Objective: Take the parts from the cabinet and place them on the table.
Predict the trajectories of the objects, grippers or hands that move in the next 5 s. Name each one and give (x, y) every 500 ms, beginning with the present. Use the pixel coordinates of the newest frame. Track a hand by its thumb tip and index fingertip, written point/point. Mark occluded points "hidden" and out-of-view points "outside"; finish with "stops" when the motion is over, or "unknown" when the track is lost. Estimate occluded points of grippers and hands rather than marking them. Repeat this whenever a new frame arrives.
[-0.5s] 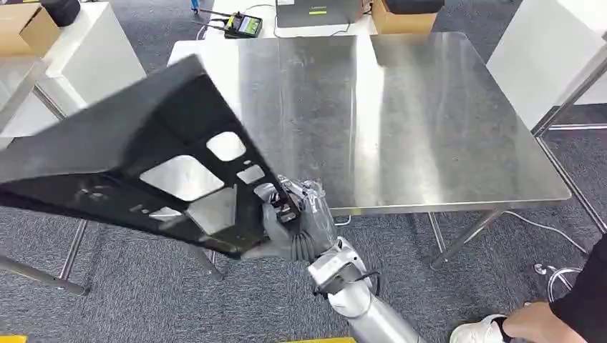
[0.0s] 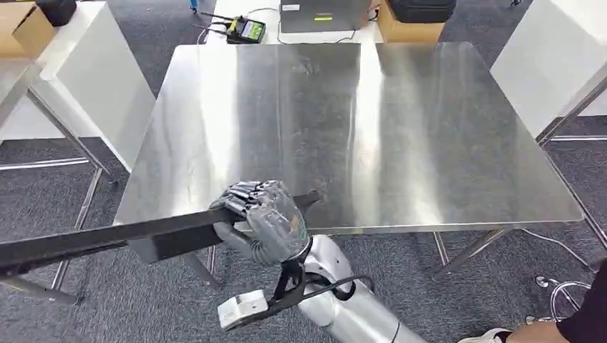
long black plastic panel: (144, 237) (218, 212) (291, 187) (365, 162) (367, 164) stops
five-fingered robot hand: (219, 225)/(213, 204) (265, 207)/(263, 185) (311, 189)/(313, 167) (358, 171)/(362, 149) (351, 180)/(365, 149) (345, 189)/(367, 149) (353, 190)/(346, 137) (362, 191)/(325, 125) (397, 225)/(347, 145) (437, 260)/(379, 170) (463, 272)/(410, 186)

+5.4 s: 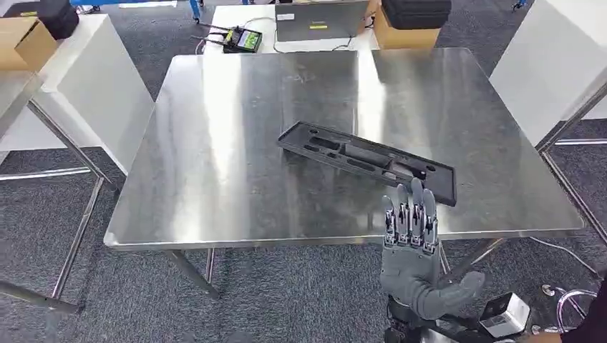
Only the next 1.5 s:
long black plastic panel: (367, 163) (349, 148) (354, 128) (344, 113)
five-fingered robot hand: (479, 276)/(429, 190) (481, 269)/(434, 187) (493, 267)/(450, 187) (504, 277)/(462, 202)

